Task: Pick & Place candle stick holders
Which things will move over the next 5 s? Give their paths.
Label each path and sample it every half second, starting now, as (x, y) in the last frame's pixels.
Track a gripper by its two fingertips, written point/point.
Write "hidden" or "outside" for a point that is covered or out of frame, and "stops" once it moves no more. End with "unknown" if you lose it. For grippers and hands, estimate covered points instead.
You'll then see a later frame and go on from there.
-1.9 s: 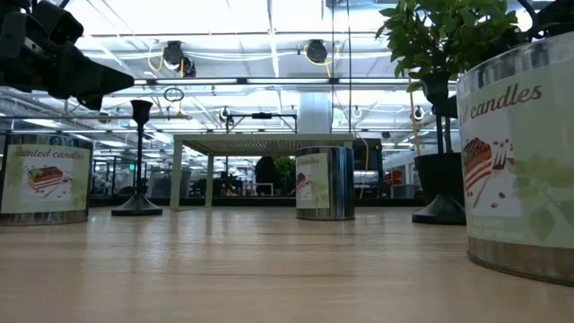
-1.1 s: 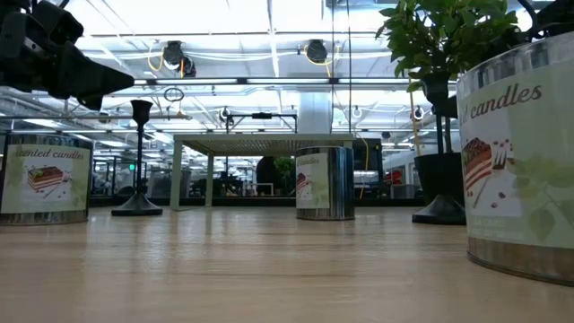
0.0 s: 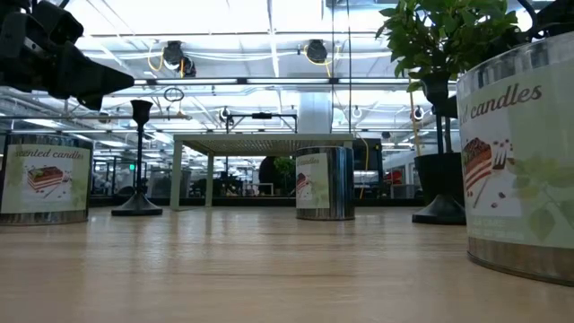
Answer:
robot's right gripper: (438, 108)/(438, 108) (438, 108)/(438, 108) (438, 108)/(438, 108) (438, 108)/(438, 108) (438, 108)/(438, 108) (438, 108)/(438, 108) (438, 105)/(438, 105) (436, 74)/(435, 76) (455, 85)/(437, 101) (456, 114)/(429, 132) (437, 134)/(422, 141)

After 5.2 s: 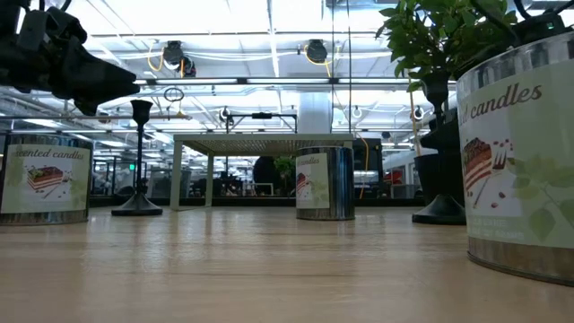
black candlestick holder: (439, 150) (413, 113) (344, 52) (314, 44) (298, 57) (306, 78) (314, 98) (317, 107) stops
robot's left gripper: (139, 88)/(135, 78) (139, 92)/(134, 83) (139, 90)/(134, 80) (139, 89)/(134, 80) (140, 81)/(136, 71) (140, 82)/(135, 71) (140, 82)/(135, 72) (140, 85)/(135, 75) (136, 80)/(127, 68) stops
robot's right gripper: (429, 140)/(426, 141) (395, 95)/(394, 96) (327, 15)/(326, 16) (316, 19)/(317, 20) (291, 57)/(292, 57) (312, 89)/(313, 90) (315, 104)/(316, 105) (312, 104)/(319, 105) (308, 102)/(321, 104) (313, 99)/(325, 99) (314, 101)/(326, 101)

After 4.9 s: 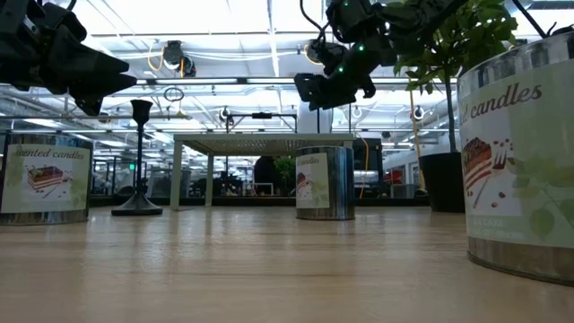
black candlestick holder: (138, 158) (138, 158) (138, 158) (138, 158) (138, 158) (138, 158) (138, 158) (138, 158) (138, 158) (141, 157) (156, 106)
robot's left gripper: (136, 80)/(127, 67) (138, 74)/(130, 61) (141, 70)/(138, 61) (151, 58)/(149, 52) (155, 73)/(151, 68) (142, 100)/(142, 93) (137, 135)/(138, 135) (143, 150)/(150, 154) (153, 157)/(157, 160) (157, 158)/(158, 158) (167, 111)/(167, 110)
robot's right gripper: (314, 105)/(326, 104) (309, 86)/(320, 85) (302, 71)/(311, 72) stops

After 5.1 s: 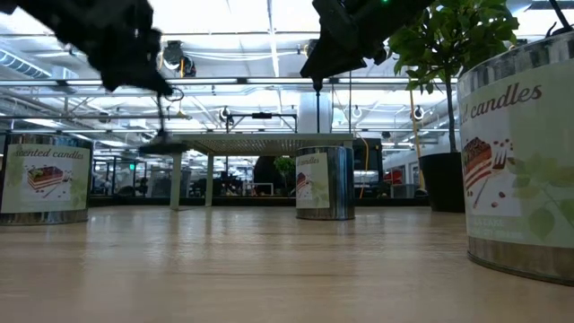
black candlestick holder: (160, 94) (195, 94) (231, 94) (259, 96) (260, 105) stops
robot's left gripper: (175, 90)/(175, 89) (231, 20)/(231, 19) (268, 61)/(269, 60) (266, 96)/(267, 96) (266, 101)/(267, 100) (267, 112)/(268, 111) (266, 112)/(269, 111) (262, 106)/(268, 104) (236, 93)/(240, 88) (203, 69)/(203, 61) (167, 64)/(155, 50)
robot's right gripper: (303, 71)/(313, 73) (300, 76)/(308, 84) (302, 81)/(309, 89) (305, 88)/(312, 95) (312, 114)/(318, 122) (312, 110)/(318, 118) (312, 109)/(317, 117) (312, 109)/(317, 117) (312, 110)/(317, 118) (310, 117)/(317, 123) (310, 118)/(317, 123)

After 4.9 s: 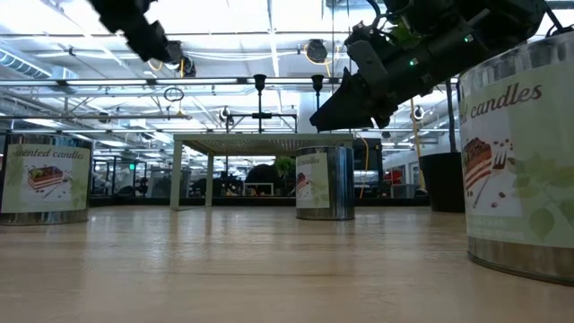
black candlestick holder: hidden hidden hidden hidden hidden hidden (68, 72) (207, 48) (212, 59) (215, 89) (219, 101)
robot's left gripper: (171, 62)/(160, 49) (98, 81)/(55, 61) outside outside outside outside outside (213, 26)/(212, 24) (212, 54)/(212, 53) (219, 90)/(220, 90) (220, 111)/(221, 110)

